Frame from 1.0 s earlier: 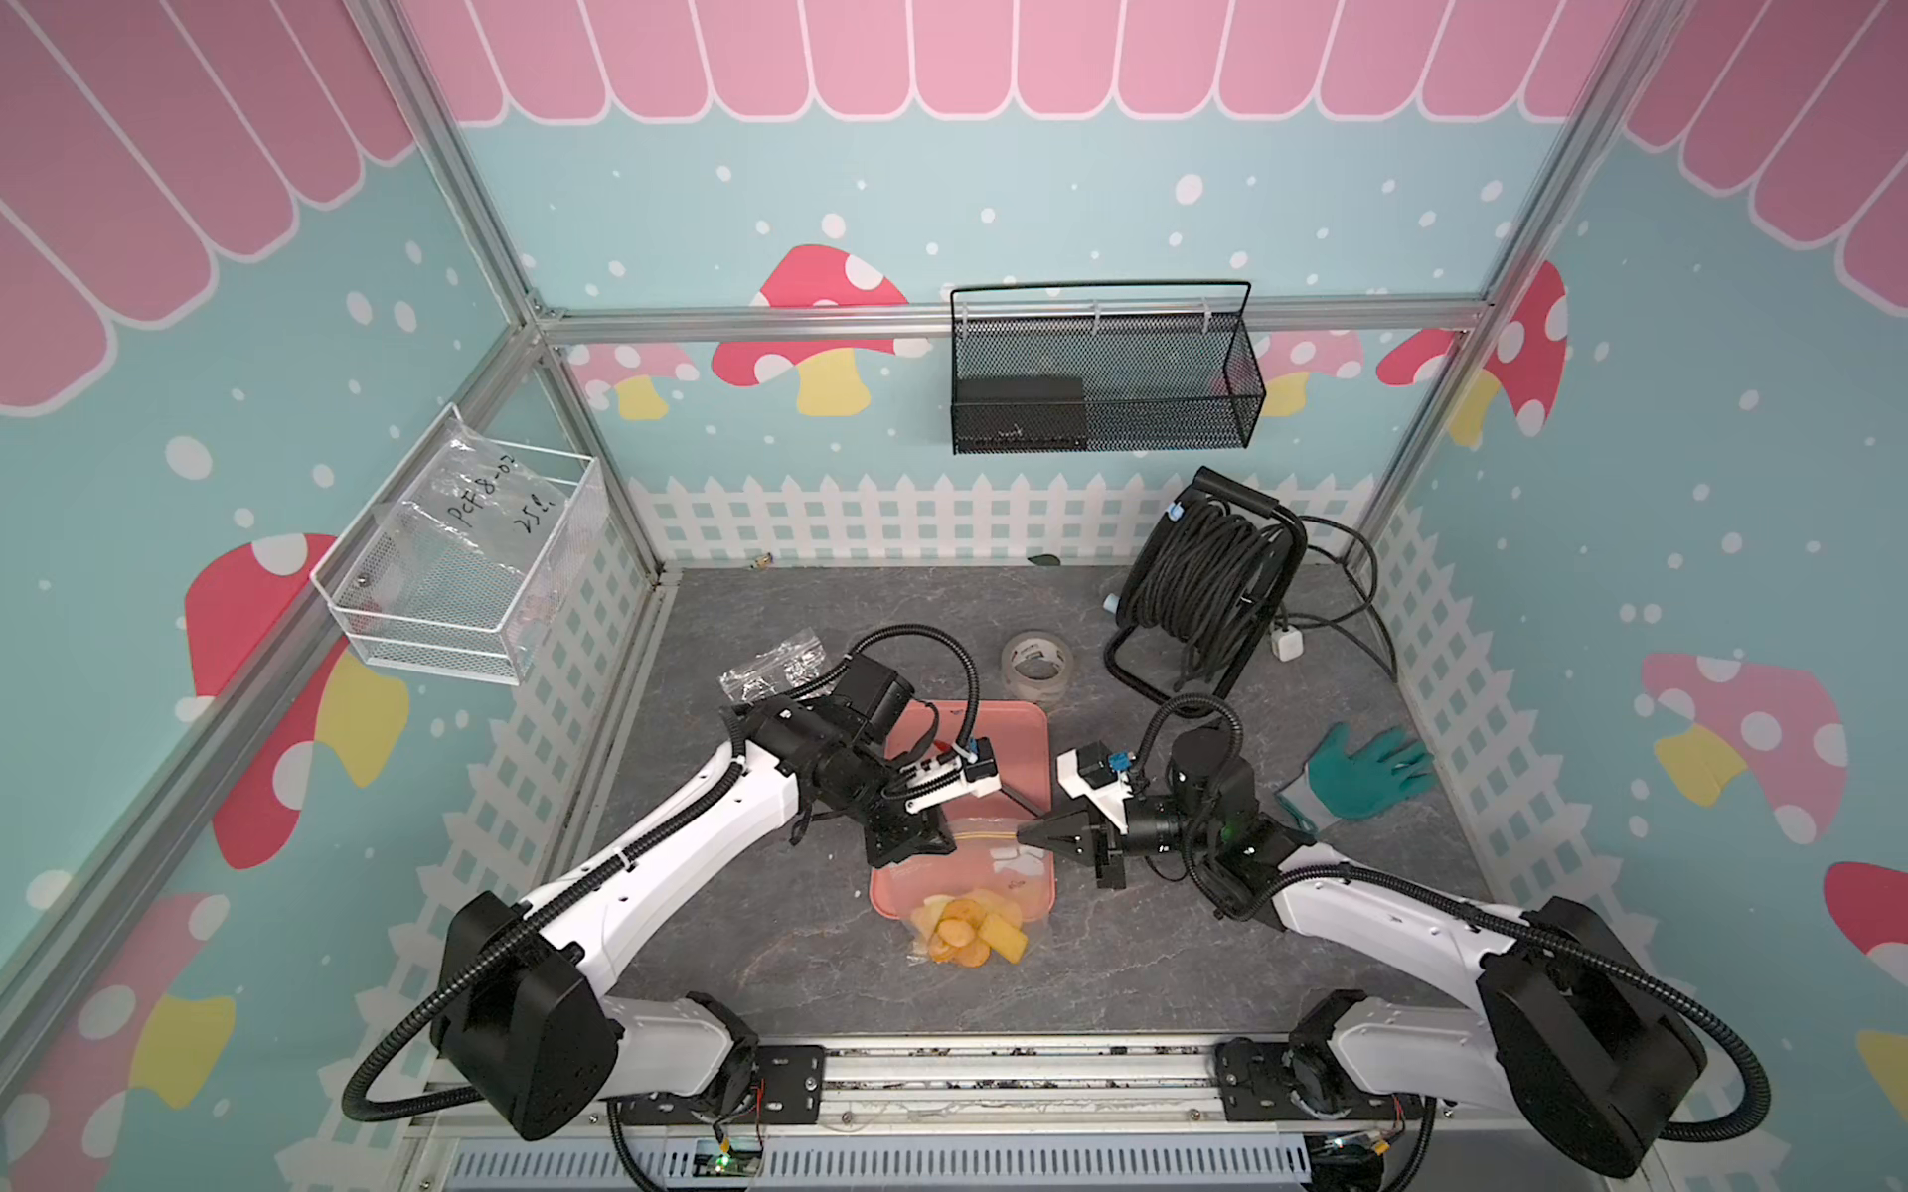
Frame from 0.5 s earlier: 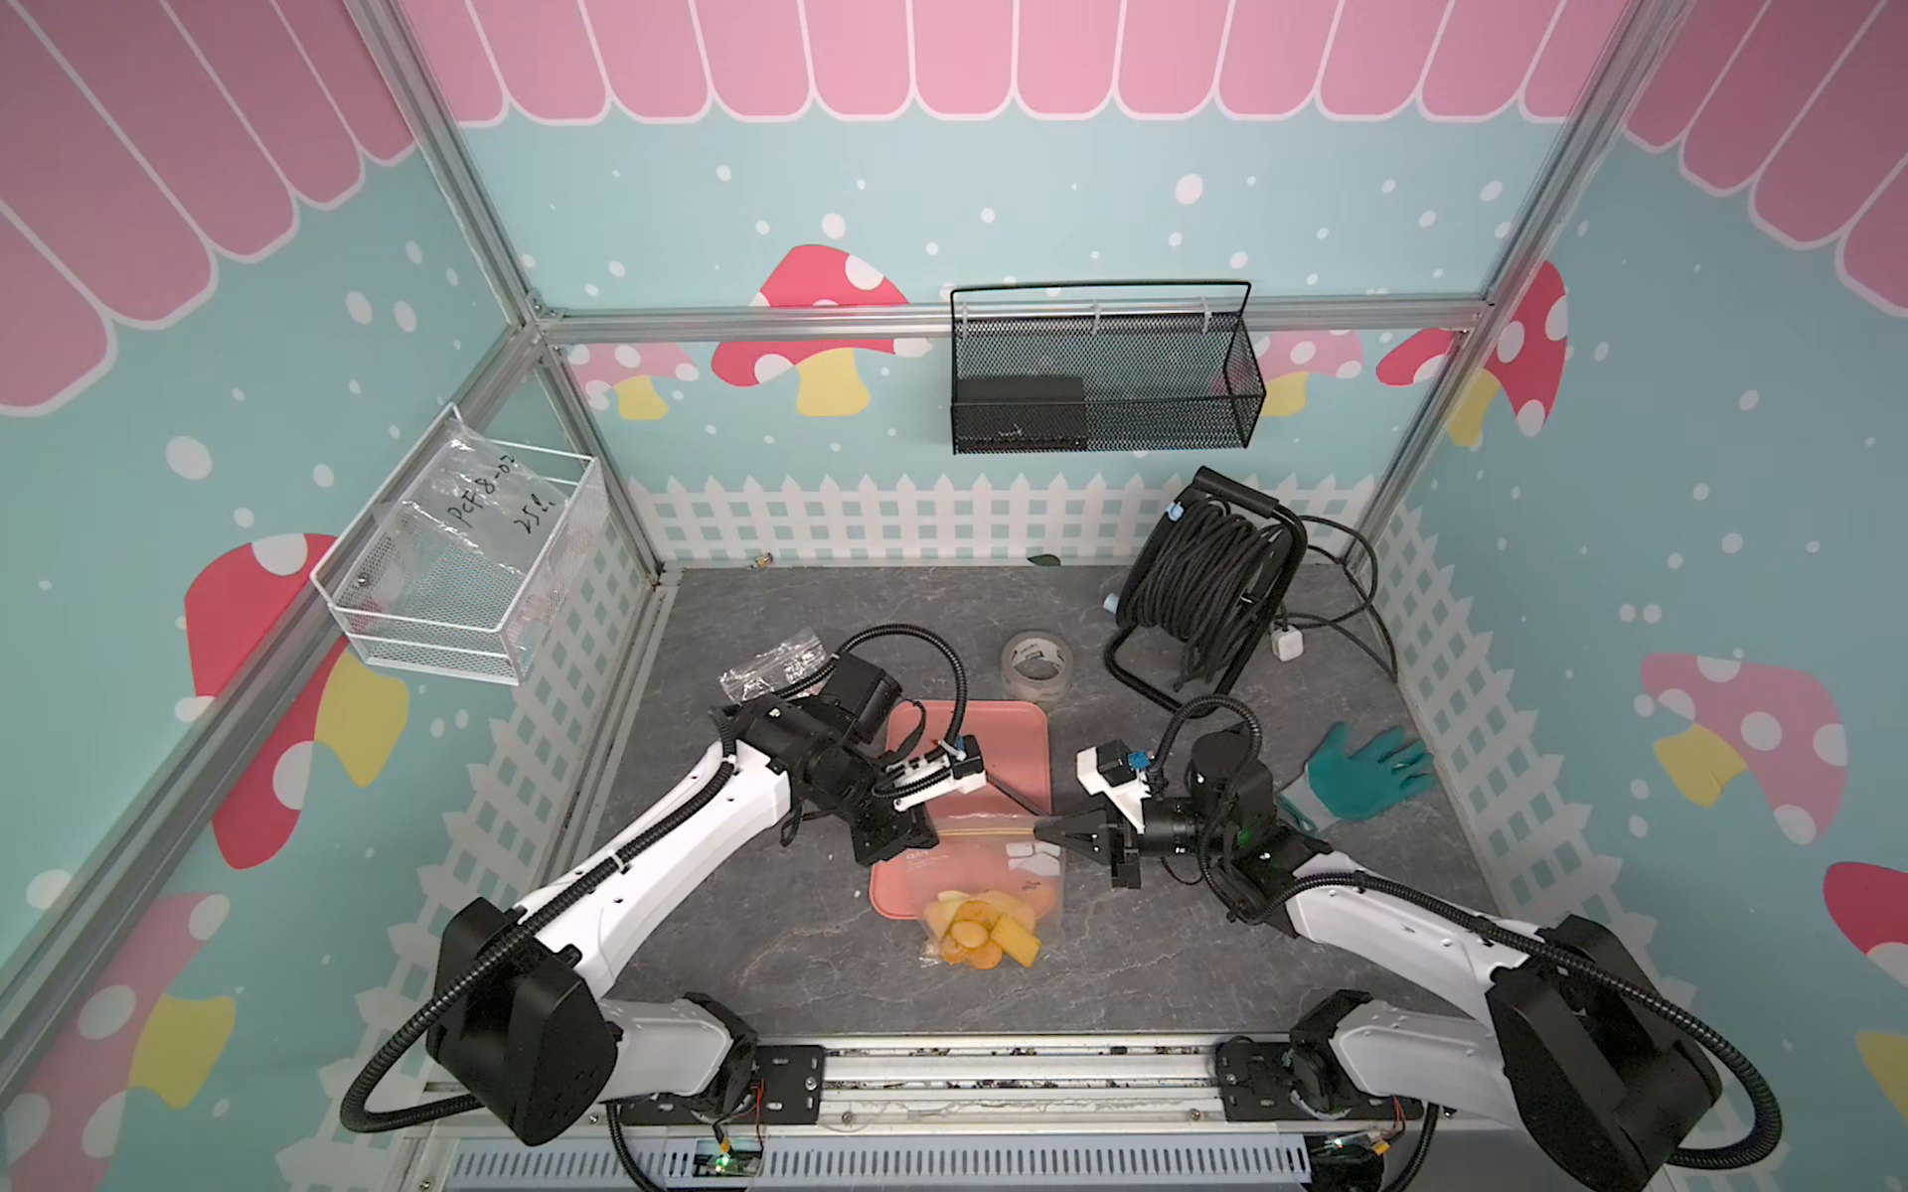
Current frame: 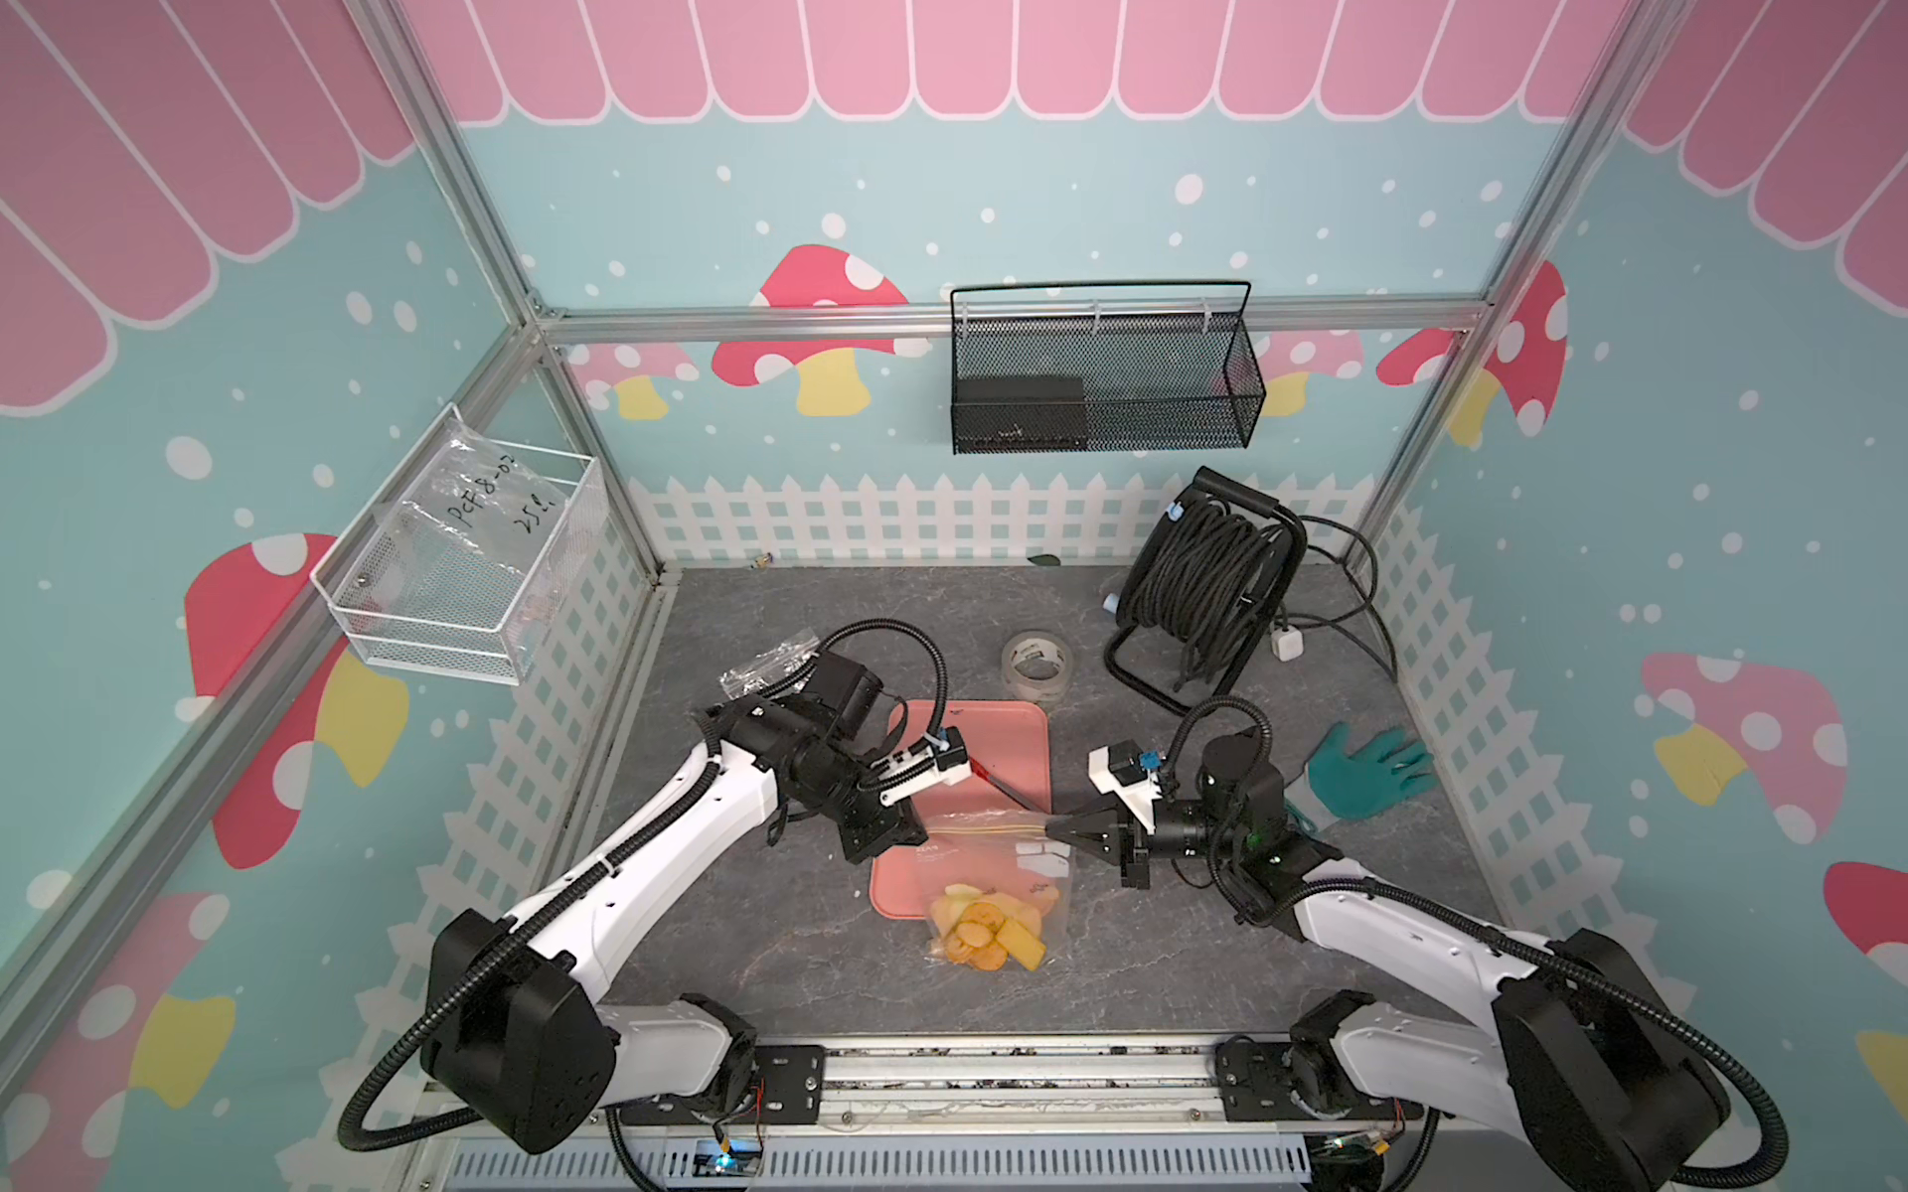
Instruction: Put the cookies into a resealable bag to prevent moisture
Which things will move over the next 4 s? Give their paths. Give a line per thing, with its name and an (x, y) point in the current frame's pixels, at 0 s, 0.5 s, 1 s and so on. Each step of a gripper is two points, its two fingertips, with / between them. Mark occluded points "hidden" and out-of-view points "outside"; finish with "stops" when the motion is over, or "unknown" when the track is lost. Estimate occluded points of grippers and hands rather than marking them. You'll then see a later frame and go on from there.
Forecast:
clear resealable bag of cookies: (996, 891) (999, 891) (993, 894) (983, 888) (973, 883) (866, 781) (824, 725) stops
robot's left gripper: (922, 839)/(922, 839) (926, 842)/(926, 842) (925, 842)/(925, 842) (923, 839)/(923, 839) (912, 831)/(912, 831) (815, 744)/(815, 744) (748, 691)/(757, 691) (662, 751)/(740, 729) (721, 750)/(787, 732)
robot's right gripper: (1047, 828)/(1047, 827) (1037, 825)/(1042, 791) (1002, 821)/(1002, 819) (1030, 817)/(1030, 816) (1049, 824)/(1049, 822) (1041, 799)/(1054, 762) (1054, 772)/(1080, 731) (1179, 710)/(1243, 703) (1238, 718)/(1312, 722)

